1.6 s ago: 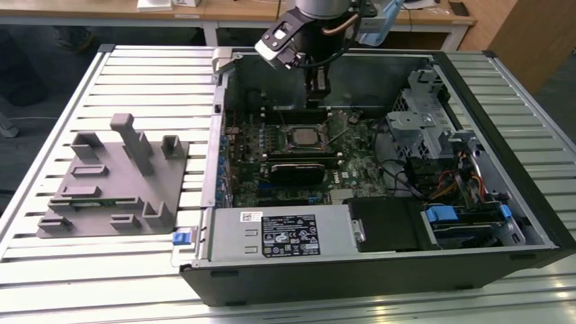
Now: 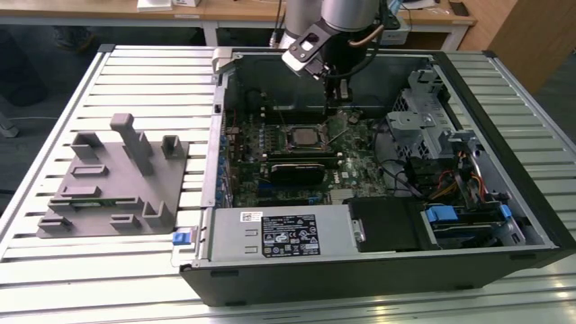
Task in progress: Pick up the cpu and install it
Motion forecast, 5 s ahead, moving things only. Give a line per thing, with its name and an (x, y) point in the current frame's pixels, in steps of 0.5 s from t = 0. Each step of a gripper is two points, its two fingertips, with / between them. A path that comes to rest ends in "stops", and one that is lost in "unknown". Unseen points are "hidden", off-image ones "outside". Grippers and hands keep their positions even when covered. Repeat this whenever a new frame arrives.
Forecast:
gripper: (329, 118)/(329, 118) (334, 118)/(333, 118) (336, 119)/(336, 118) (338, 119)/(338, 119) (340, 119)/(340, 119) (342, 119)/(342, 118) (346, 119)/(346, 118) (349, 119)/(349, 119) (351, 119)/(351, 119) stops

